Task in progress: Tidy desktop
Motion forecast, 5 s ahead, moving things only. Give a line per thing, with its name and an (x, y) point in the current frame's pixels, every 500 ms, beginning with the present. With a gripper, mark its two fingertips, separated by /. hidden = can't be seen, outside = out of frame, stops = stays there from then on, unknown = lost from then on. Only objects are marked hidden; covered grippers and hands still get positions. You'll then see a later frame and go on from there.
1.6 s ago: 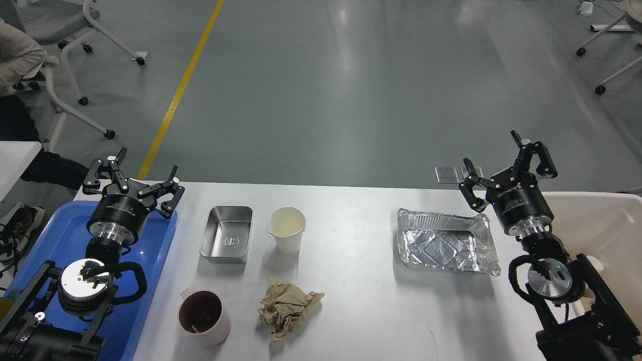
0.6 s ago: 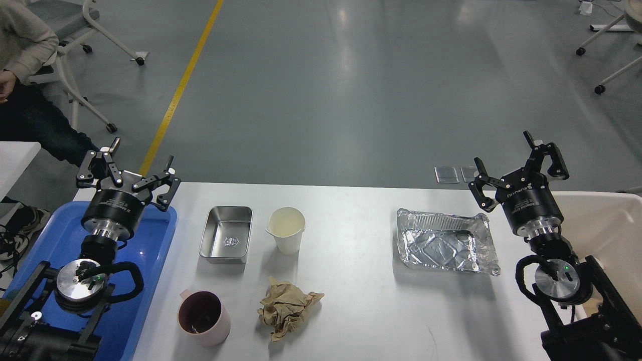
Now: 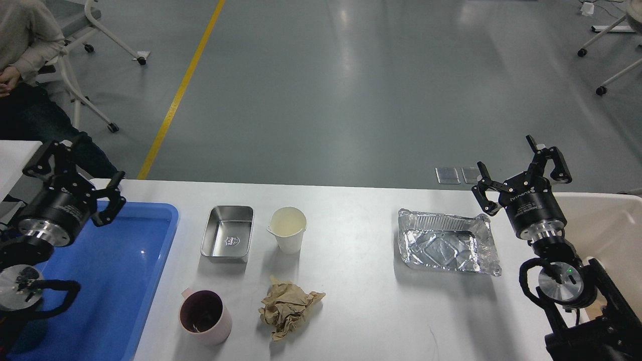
pink mug: (205, 317) (205, 317) (205, 317) (205, 317) (205, 317) (209, 319) (220, 320) (194, 303) (91, 275) (66, 294) (85, 306)
robot's left gripper: (94, 140)/(132, 172) (65, 136)/(69, 177) (58, 190)/(34, 223) (147, 255)/(119, 276) (176, 296)/(152, 313) (197, 319)/(186, 324) (198, 328)/(198, 328) (178, 308)/(178, 308) (55, 274)/(55, 274) (24, 288)/(24, 288) (55, 313)/(55, 313)
robot's right gripper: (526, 132)/(482, 156) (522, 131)/(479, 156) (521, 135)/(478, 160) (520, 135)/(477, 160) (519, 136)/(476, 161) (521, 142)/(478, 166) stops

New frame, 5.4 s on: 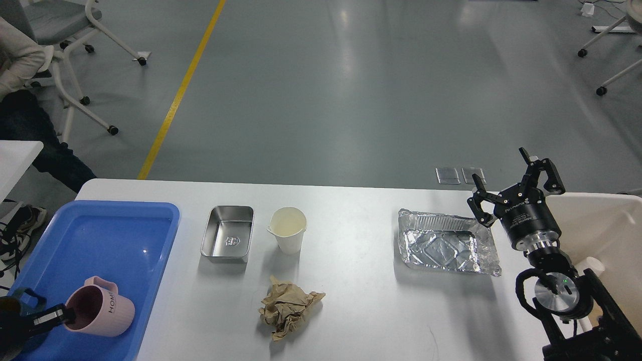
small steel tray: (228, 234) (228, 234) (228, 234) (228, 234) (228, 234) (228, 234) (228, 234) (228, 234) (229, 236) (220, 235) (166, 211)
robot's left gripper: (80, 309)/(47, 324) (88, 306)/(48, 324) (78, 183)/(46, 201) (87, 180)/(56, 197) (115, 212)/(83, 233) (164, 209)/(134, 226) (213, 223)/(183, 232) (216, 237)/(192, 242) (213, 245)/(203, 247) (214, 252)/(214, 252) (180, 203)/(180, 203)
robot's right gripper: (519, 145)/(476, 169) (519, 144)/(477, 169) (519, 144)/(476, 168) (522, 147)/(480, 171) (523, 149)/(481, 173) (524, 151)/(482, 175) (529, 153)/(487, 178) (533, 152)/(491, 177) (536, 152)/(494, 177) stops

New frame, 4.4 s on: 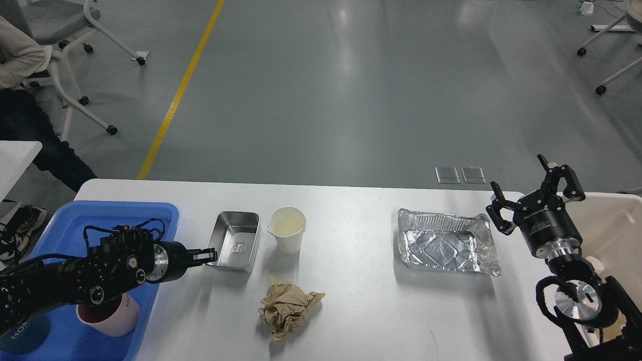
small steel tray: (234, 241) (180, 217) (126, 194) (76, 196) (89, 215) (108, 229) (122, 237) stops
robot's left gripper: (214, 254)/(214, 254) (201, 216)/(201, 216) (120, 193)/(120, 193) (56, 209)/(56, 209) (64, 240)/(64, 240) (88, 249)/(85, 249) (113, 236)/(78, 251) (78, 159)/(56, 188) (103, 120)/(106, 159) (139, 119)/(165, 156) (133, 149)/(169, 177)
robot's right gripper: (538, 152)/(495, 177) (538, 151)/(496, 176) (534, 150)/(492, 175) (528, 151)/(486, 176) (528, 154)/(486, 178) (530, 154)/(488, 179) (530, 154)/(488, 179) (529, 154)/(487, 178) (537, 152)/(497, 179) (540, 153)/(507, 185) (557, 149)/(547, 186)

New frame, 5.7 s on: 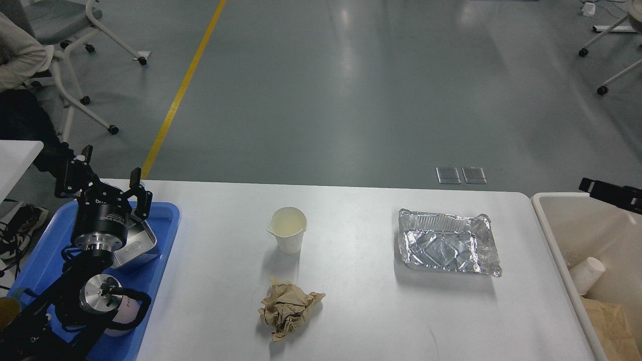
aluminium foil tray: (447, 243) (447, 243) (447, 243) (447, 243) (447, 243) (447, 243) (447, 243) (444, 242) (436, 238) (437, 230) (469, 216)
robot's left gripper: (92, 146)/(135, 167) (139, 167)/(176, 191) (143, 168)/(180, 192) (153, 172)/(190, 194) (151, 176)/(188, 198) (153, 177)/(190, 200) (155, 178)/(192, 201) stops
robot's right gripper: (571, 176)/(610, 188) (638, 194)/outside (604, 223)/outside (543, 236)/(584, 235) (508, 231)/(545, 229) (484, 232)/(519, 234) (467, 241)/(501, 243) (472, 252)/(478, 253) (468, 253)/(468, 253) (466, 251)/(466, 251) (492, 230)/(492, 230)

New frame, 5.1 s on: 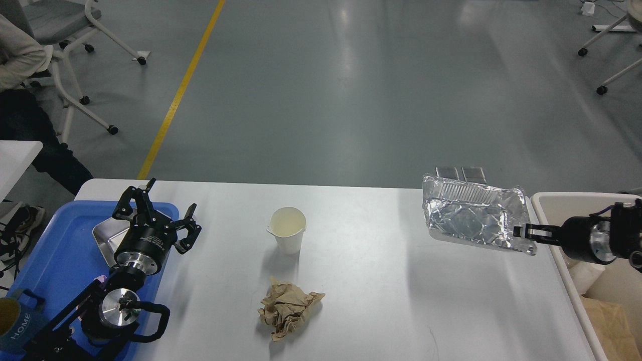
aluminium foil tray: (476, 214) (509, 202) (447, 211) (396, 206) (382, 205) (386, 205) stops
robot's left gripper: (158, 180)/(194, 204) (160, 180)/(196, 203) (161, 176)/(198, 199) (138, 159)/(184, 176) (129, 167)/(175, 183) (72, 154)/(123, 169) (69, 135)/(107, 169) (15, 144)/(22, 187) (44, 166)/(34, 202) (159, 185)/(144, 213) (257, 214)/(231, 228)
robot's right gripper: (505, 229)/(505, 229) (560, 217)/(560, 217) (491, 219)/(491, 219) (429, 211)/(429, 211) (416, 210)/(416, 210) (419, 211)/(419, 211) stops

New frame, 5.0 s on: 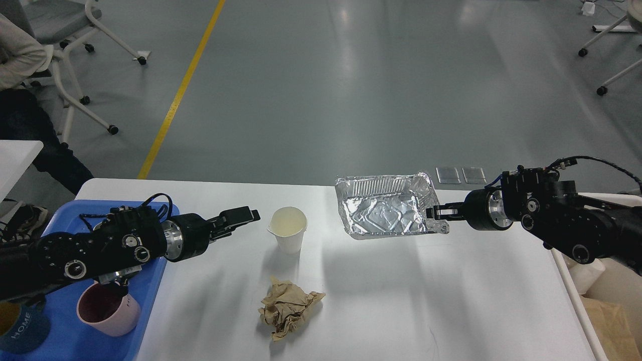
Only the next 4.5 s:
aluminium foil tray: (390, 206) (392, 206) (396, 206) (397, 207) (396, 207) (379, 211) (343, 220) (336, 223) stops
white paper cup: (288, 230) (288, 230) (287, 230) (281, 228) (265, 214) (226, 182) (262, 150) (313, 170) (346, 200) (347, 206)
robot's left gripper: (256, 213)/(230, 228) (273, 216)/(246, 226) (281, 224)/(264, 228) (271, 230)/(271, 230) (257, 220)/(257, 220) (213, 184)/(213, 184) (244, 143)/(244, 143) (309, 176)/(308, 176) (331, 198)/(330, 198) (333, 195)/(308, 195)
robot's right gripper: (424, 211)/(424, 211) (426, 213)/(426, 213) (432, 211)/(432, 211) (431, 212)/(431, 212) (431, 213)/(431, 213) (411, 215)/(411, 215) (380, 221)/(380, 221) (372, 222)/(372, 222) stops

